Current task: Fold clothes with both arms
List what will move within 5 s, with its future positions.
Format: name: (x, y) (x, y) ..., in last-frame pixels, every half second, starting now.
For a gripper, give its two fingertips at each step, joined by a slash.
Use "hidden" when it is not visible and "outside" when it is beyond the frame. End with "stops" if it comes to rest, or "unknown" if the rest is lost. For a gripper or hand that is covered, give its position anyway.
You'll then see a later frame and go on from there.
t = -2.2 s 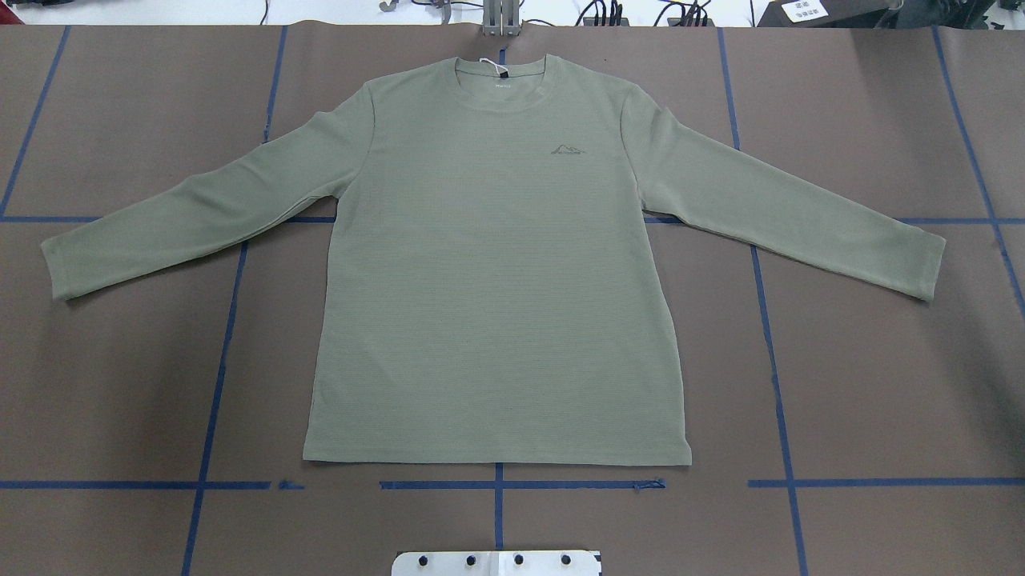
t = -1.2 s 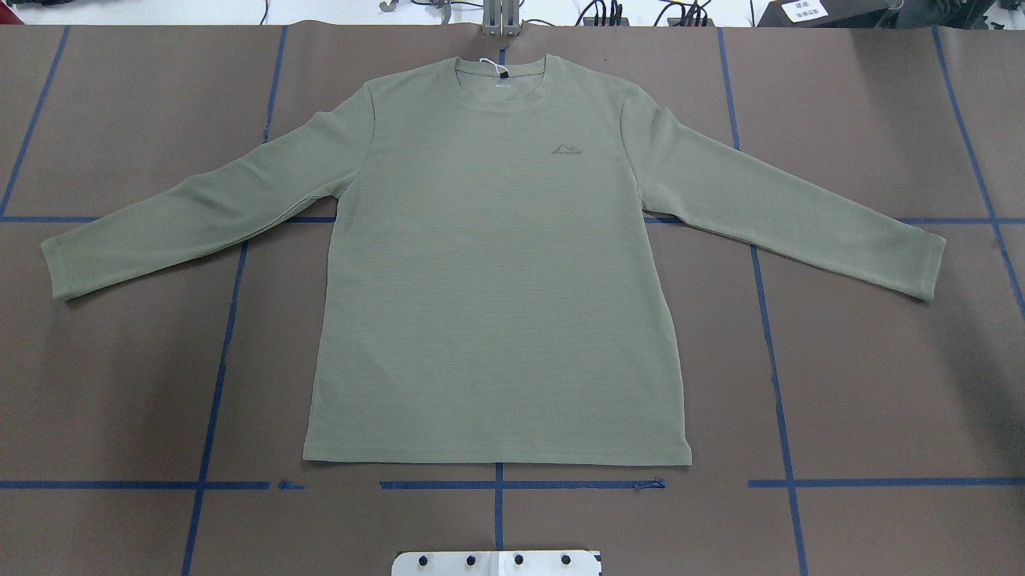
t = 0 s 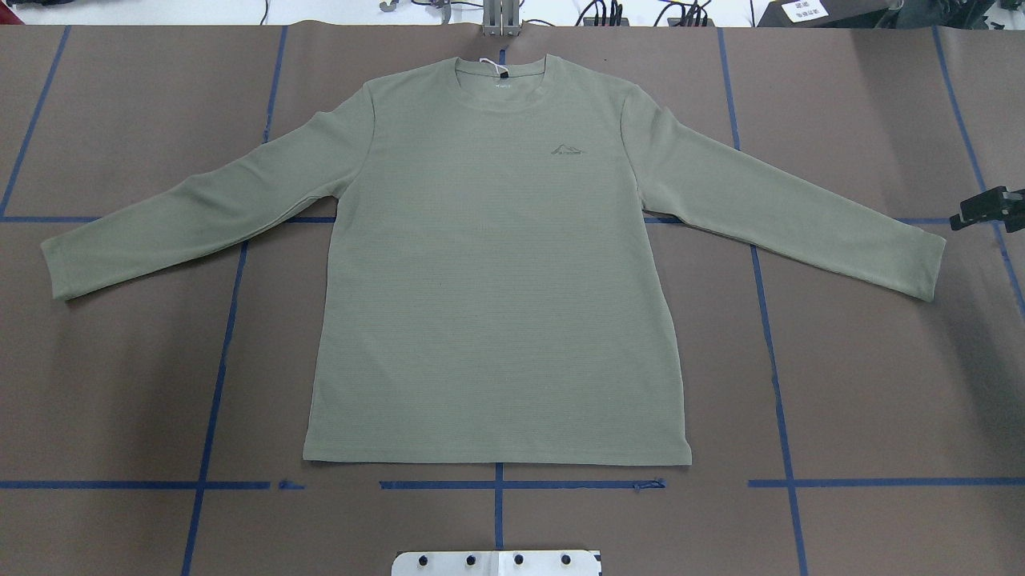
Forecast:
green long-sleeve shirt: (495, 261) (495, 261) (495, 261) (495, 261) (495, 261) (495, 261) (492, 261) (480, 262) (466, 263) stops
robot's right gripper: (943, 219)/(993, 222) (916, 223)/(963, 227) (916, 233)/(962, 238) (920, 239)/(961, 244) (925, 242)/(952, 245) (933, 241)/(935, 242) (892, 214)/(893, 215) (725, 195)/(726, 196) (502, 171)/(504, 172) (380, 189)/(382, 190) (351, 198)/(352, 199)

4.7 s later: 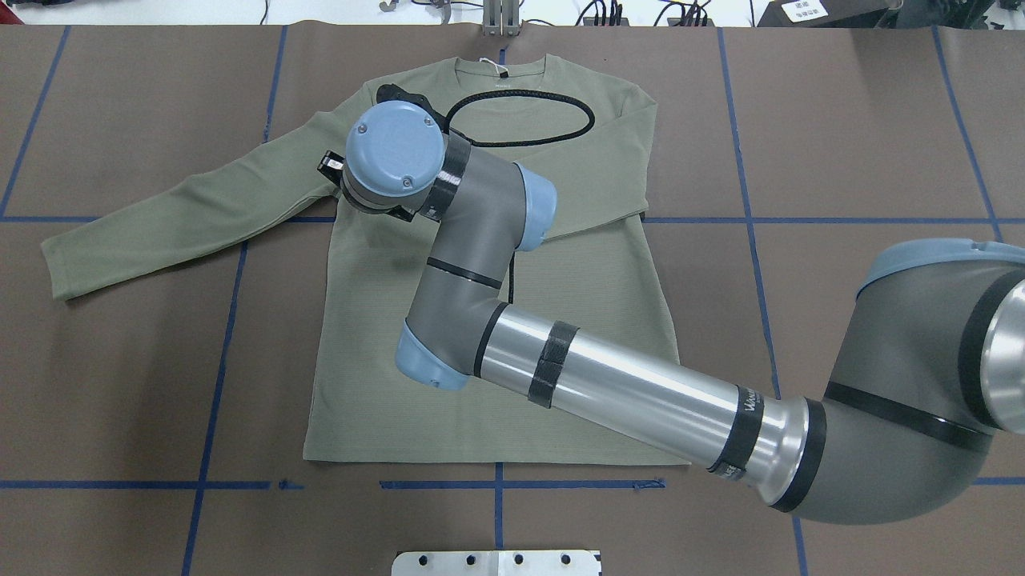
robot's left gripper: outside outside outside outside outside/(34, 241) (21, 239)/(54, 241) (30, 243)/(60, 246) (37, 244)/(64, 246) (46, 246)/(63, 248) (60, 242)/(62, 243) (99, 213)/(100, 213)
robot's right gripper: (363, 196)/(364, 197) (345, 195)/(347, 196) (309, 180)/(346, 200) (309, 174)/(370, 205) (397, 195)/(457, 225) (419, 201)/(478, 231) (422, 202)/(481, 233) (425, 204)/(484, 234) (427, 206)/(485, 237) (427, 207)/(486, 238) (505, 206)/(563, 234)

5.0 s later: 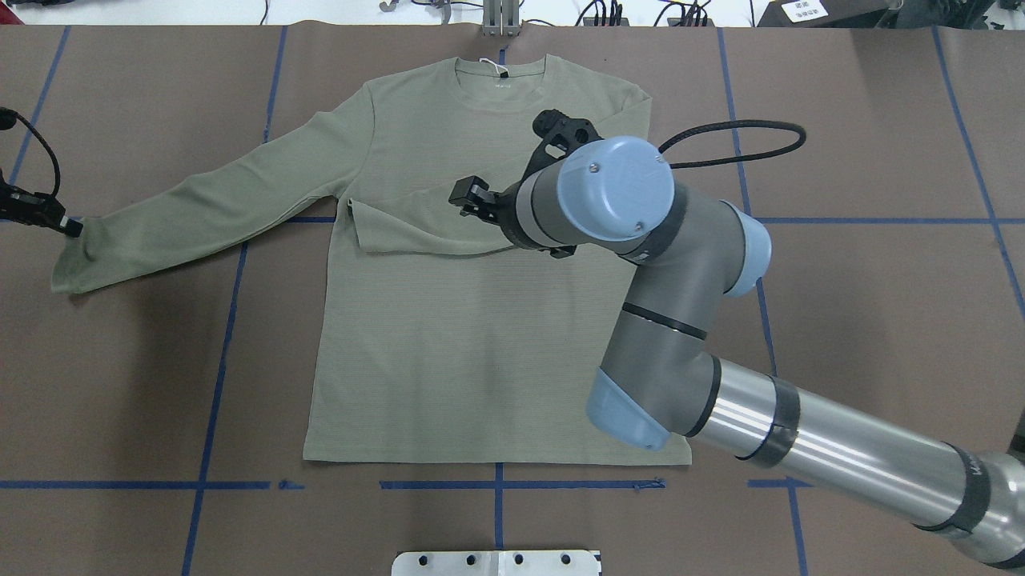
green long-sleeve shirt: (463, 266) (480, 266) (494, 269) stops
robot's left gripper: (97, 215)/(97, 215) (242, 157)/(243, 156) (489, 155)/(490, 154) (605, 176)/(606, 175) (635, 199)/(648, 189) (631, 210)/(668, 182) (552, 209)/(588, 187) (421, 234)/(458, 221) (397, 244)/(435, 231) stops
robot's right gripper: (500, 207)/(558, 235) (614, 197)/(672, 218) (703, 211)/(760, 226) (746, 225)/(800, 239) (755, 229)/(809, 243) (752, 228)/(806, 243) (711, 248)/(764, 273) (641, 366)/(696, 393) (644, 439)/(695, 470) (656, 446)/(701, 473) (670, 453)/(684, 461)

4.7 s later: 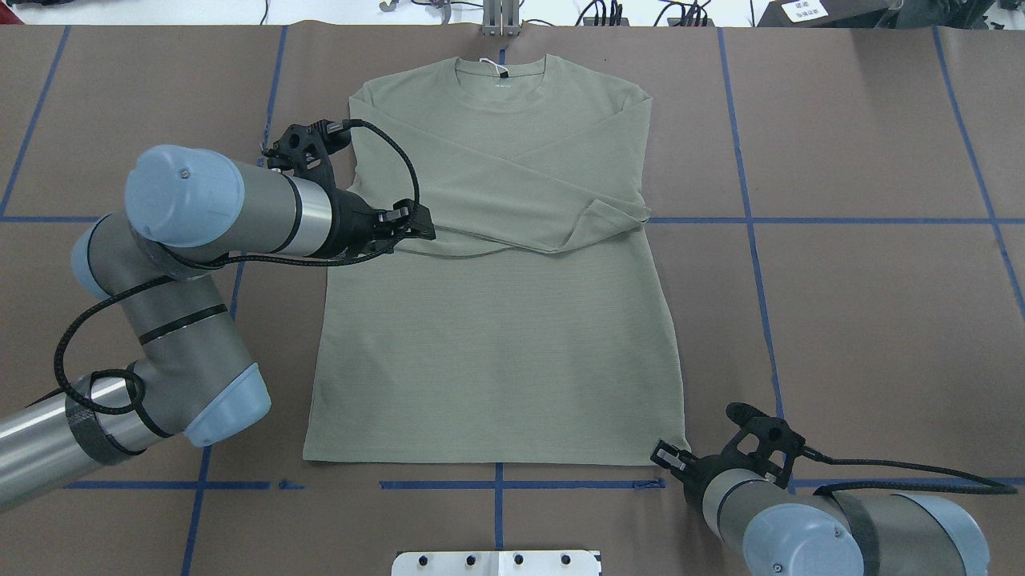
green long-sleeve shirt: (498, 272) (498, 272) (498, 272) (498, 272) (498, 272) (498, 272) (498, 272) (498, 272) (498, 274) (499, 288) (498, 315)
robot's left gripper: (393, 245)/(432, 232) (393, 245)/(431, 232) (372, 290)/(409, 271) (336, 393)/(375, 373) (297, 444)/(337, 423) (295, 454)/(331, 436) (296, 460)/(329, 445) (305, 459)/(325, 449) (320, 456)/(321, 455) (311, 513)/(312, 512) (312, 515)/(313, 515)
robot's right gripper: (662, 448)/(694, 468) (676, 456)/(677, 457) (672, 455)/(673, 456) (673, 457)/(675, 458) (673, 458)/(674, 459) (673, 459)/(674, 460) (673, 458)/(675, 459) (673, 458)/(675, 459) (675, 456)/(676, 457) (692, 484)/(693, 485) (708, 477)/(710, 479)

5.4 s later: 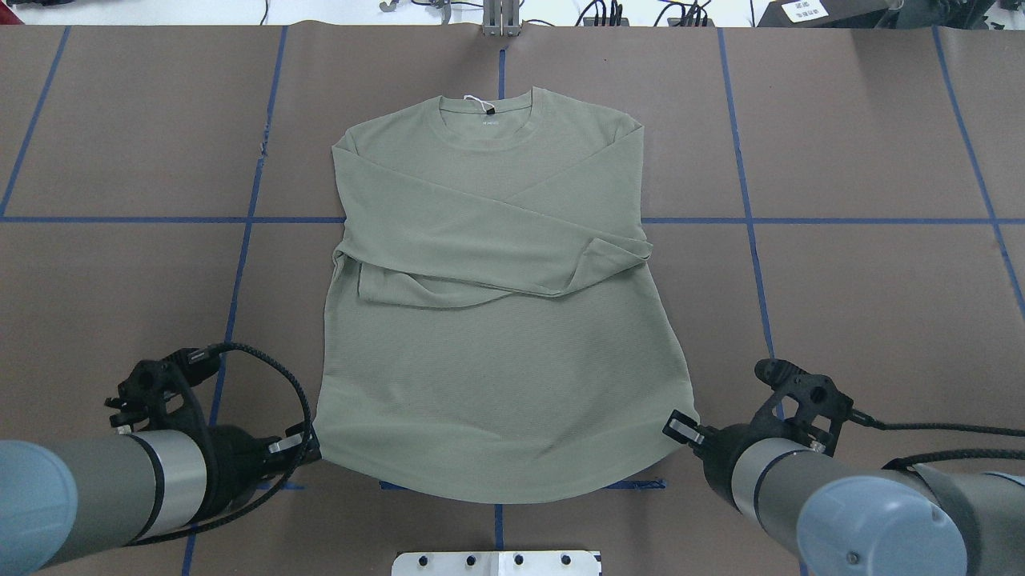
green long-sleeve shirt: (498, 302) (498, 258) (500, 220) (497, 207) (494, 199) stops
robot's left gripper: (315, 448)/(316, 448) (327, 297)/(328, 296) (325, 185)/(325, 185) (329, 143)/(330, 142) (326, 123)/(327, 123) (325, 124)/(326, 124) (317, 120)/(334, 114) stops
robot's right gripper: (688, 430)/(690, 431) (668, 303)/(670, 304) (675, 184)/(677, 184) (658, 152)/(660, 152) (649, 126)/(651, 127) (646, 119)/(649, 120) (631, 110)/(647, 117) (644, 188)/(666, 202) (648, 242)/(673, 265) (642, 254)/(667, 280) (645, 260)/(661, 276)

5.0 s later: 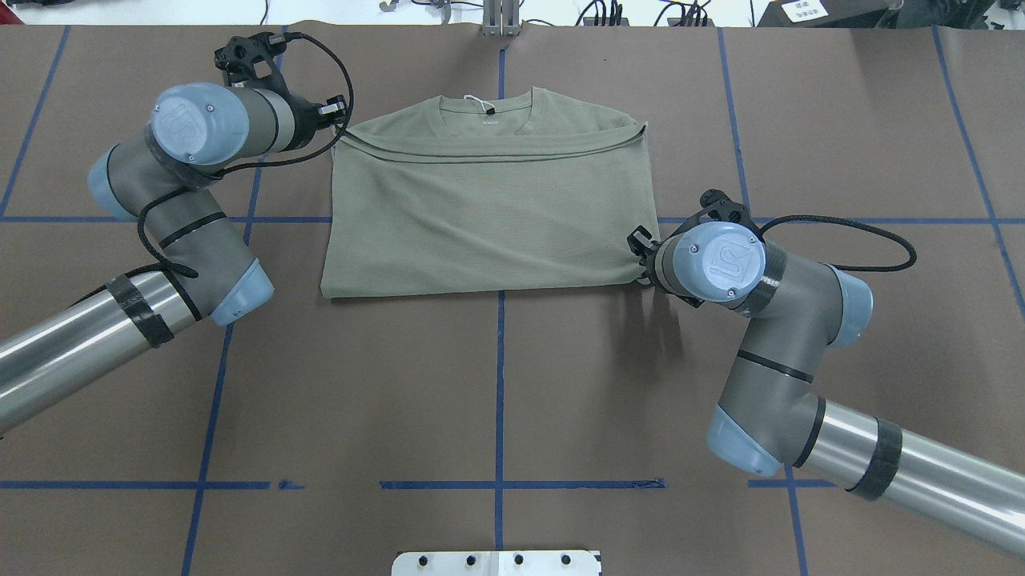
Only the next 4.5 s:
green long-sleeve shirt: (492, 198) (492, 198) (511, 230) (562, 297) (596, 347) (605, 373) stops
robot's left gripper: (323, 122)/(341, 116) (324, 123)/(342, 117) (328, 131)/(346, 125) (350, 212)/(373, 202) (340, 336)/(380, 313) (359, 368)/(405, 340) (382, 358)/(425, 334) (385, 346)/(420, 327) (387, 344)/(407, 333) (380, 305)/(382, 304)
robot's right gripper: (645, 259)/(661, 276) (650, 263)/(651, 264) (666, 313)/(667, 314) (694, 439)/(695, 440) (703, 528)/(705, 530) (695, 532)/(724, 554) (686, 451)/(746, 503) (678, 425)/(736, 475) (676, 424)/(733, 474) (661, 419)/(717, 469)

